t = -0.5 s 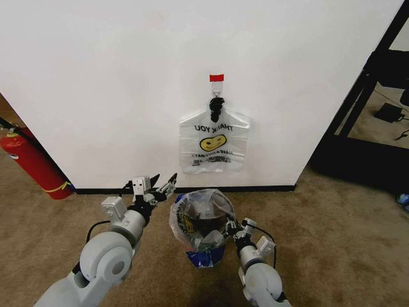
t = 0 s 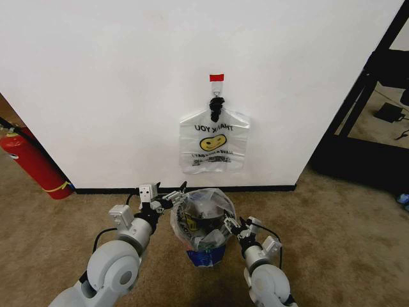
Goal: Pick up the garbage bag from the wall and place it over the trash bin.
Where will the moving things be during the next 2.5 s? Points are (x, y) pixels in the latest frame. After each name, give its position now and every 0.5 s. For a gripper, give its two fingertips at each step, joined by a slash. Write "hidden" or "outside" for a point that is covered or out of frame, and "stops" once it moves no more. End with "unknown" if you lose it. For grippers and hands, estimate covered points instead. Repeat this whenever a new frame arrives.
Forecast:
robot's left gripper: (160, 184)/(184, 182) (145, 183)/(170, 181) (115, 193)/(143, 194) (112, 199)/(142, 198) stops
robot's right gripper: (240, 217)/(226, 211) (257, 201)/(237, 196) (305, 199)/(275, 197) (303, 201)/(271, 201) stops

